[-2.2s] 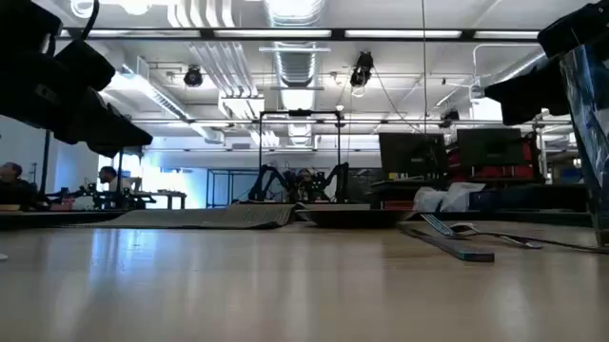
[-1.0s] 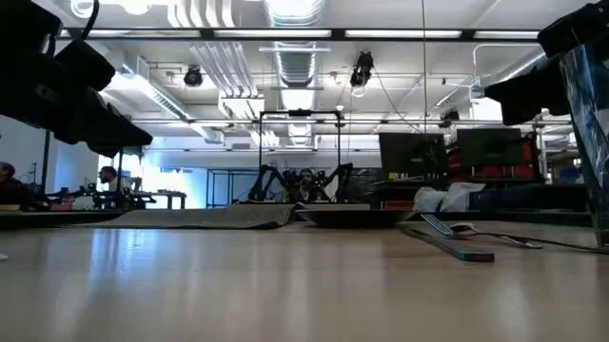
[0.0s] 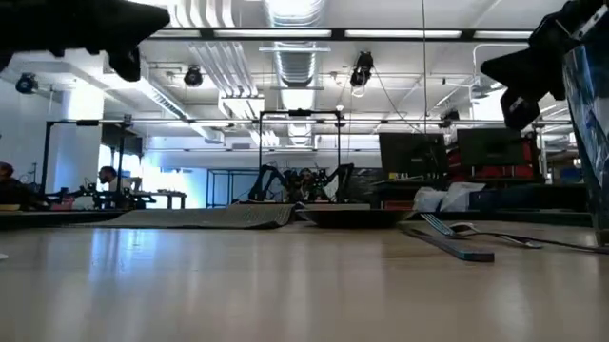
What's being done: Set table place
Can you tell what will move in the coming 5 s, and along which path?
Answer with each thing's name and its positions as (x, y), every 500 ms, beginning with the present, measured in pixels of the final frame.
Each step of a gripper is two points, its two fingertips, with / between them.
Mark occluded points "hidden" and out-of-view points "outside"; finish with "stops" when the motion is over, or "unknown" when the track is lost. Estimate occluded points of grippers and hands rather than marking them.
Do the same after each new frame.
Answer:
dark green cloth napkin: hidden hidden hidden hidden (45, 219) (202, 180) (230, 179) (241, 171) (226, 152) (259, 185) (260, 183)
left gripper: (167, 22)/(169, 14) (80, 66)/(122, 62) outside outside outside (186, 94)/(198, 92) (214, 98)/(225, 95) (215, 96)/(224, 92) (174, 84)/(184, 81) (177, 73)/(182, 71) (189, 112)/(197, 108)
right gripper: (481, 66)/(482, 71) (479, 58)/(481, 62) (478, 69)/(481, 74) (480, 75)/(471, 91) (471, 57)/(459, 78) (412, 61)/(408, 74) (335, 126)/(340, 133) (295, 137)/(304, 140) (308, 65)/(318, 68) (311, 84)/(321, 87) (311, 86)/(321, 90)

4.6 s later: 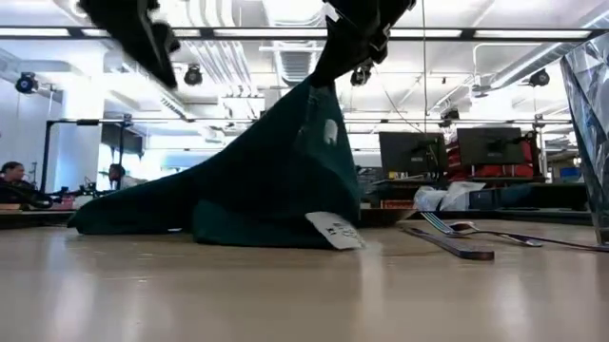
dark green cloth napkin: (259, 185) (260, 183) (261, 181) (261, 183) (263, 185) (251, 174) (190, 136) (197, 186) (226, 192) (233, 194) (234, 192)
left gripper: (170, 88)/(176, 85) (193, 118)/(202, 114) (204, 153)/(216, 148) (176, 198)/(189, 192) (183, 203)/(196, 198) (194, 174)/(205, 168) (153, 73)/(170, 64) (107, 143)/(142, 132) (76, 136)/(104, 147) (101, 207)/(129, 192) (137, 175)/(162, 168)
right gripper: (311, 84)/(321, 87) (311, 86)/(321, 90) (311, 89)/(320, 93) (309, 91)/(319, 94) (309, 94)/(318, 97) (312, 92)/(321, 95) (317, 66)/(327, 69) (315, 95)/(324, 99) (315, 102)/(324, 106) (313, 111)/(323, 115) (313, 111)/(323, 115)

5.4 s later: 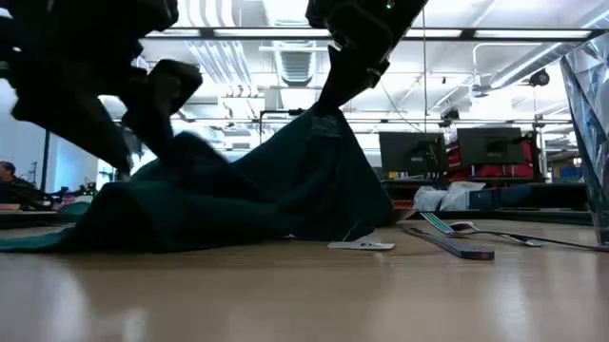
dark green cloth napkin: (236, 191) (236, 190) (236, 193) (236, 194) (237, 195) (219, 168) (188, 147) (159, 165) (142, 177) (139, 178) (151, 182)
left gripper: (127, 172)/(169, 160) (177, 163)/(202, 153) (180, 164)/(203, 159) (177, 181)/(204, 174) (177, 197)/(197, 191) (176, 117)/(187, 113) (162, 40)/(174, 36) (147, 60)/(158, 57) (159, 71)/(169, 66) (174, 69)/(185, 64) (178, 66)/(188, 60)
right gripper: (314, 112)/(324, 116) (314, 112)/(324, 116) (314, 112)/(324, 116) (314, 112)/(324, 116) (314, 112)/(324, 116) (315, 108)/(325, 112) (321, 108)/(331, 112) (323, 107)/(332, 109) (295, 107)/(305, 106) (243, 134)/(257, 132) (254, 145)/(268, 144)

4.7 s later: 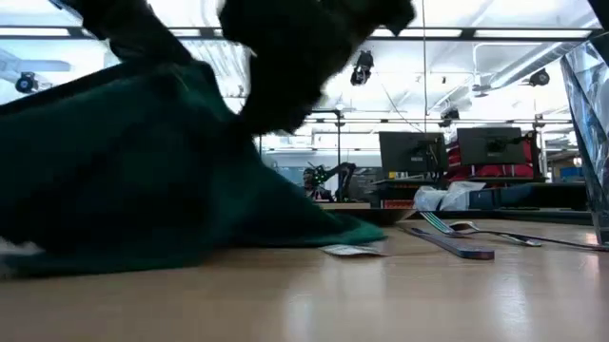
dark green cloth napkin: (138, 179) (160, 184) (181, 189) (196, 181) (209, 169) (242, 119) (226, 111) (239, 120) (262, 129) (270, 156) (282, 248)
left gripper: (181, 68)/(191, 63) (176, 64)/(187, 59) (172, 60)/(182, 55) (165, 47)/(175, 42) (158, 32)/(168, 28) outside outside outside outside outside outside
right gripper: (223, 144)/(238, 143) (275, 145)/(288, 144) (328, 145)/(338, 146) (340, 121)/(349, 123) (340, 91)/(350, 93) outside (353, 3)/(364, 4) (384, 9)/(396, 9) (422, 16)/(436, 15) (437, 48)/(483, 63) (373, 34)/(396, 41)

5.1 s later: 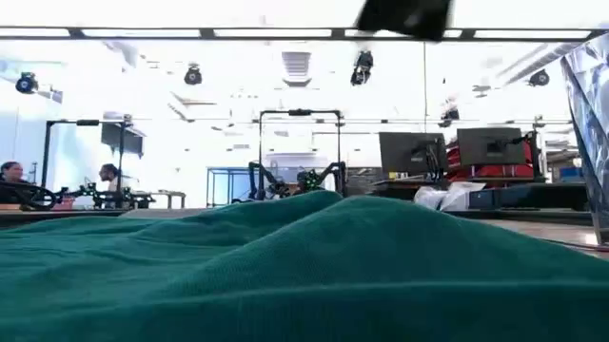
left gripper: outside (76, 144)/(83, 139) (119, 217)/(128, 210) (124, 219)/(131, 214) (125, 219)/(133, 214) (126, 219)/(134, 213) (127, 219)/(134, 212) (122, 213)/(130, 207) (117, 184)/(124, 179) outside outside
right gripper: (358, 27)/(371, 30) (297, 207)/(316, 209) (207, 176)/(230, 181) (201, 217)/(214, 219) (233, 208)/(246, 210) (261, 200)/(273, 201) (287, 190)/(297, 192) (301, 189)/(310, 190) (276, 156)/(286, 162) (286, 107)/(303, 128) (296, 58)/(320, 94)

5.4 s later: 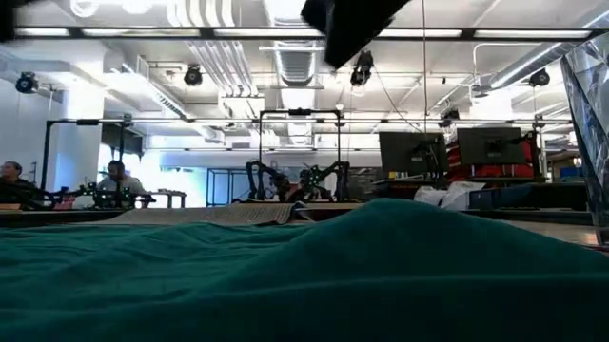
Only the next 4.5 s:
dark green cloth napkin: (289, 274) (289, 274) (289, 274) (289, 274) (293, 272) (284, 219) (266, 131) (227, 144) (211, 181) (205, 207)
right gripper: (304, 19)/(334, 66) outside outside outside outside outside outside outside outside (319, 147)/(328, 149)

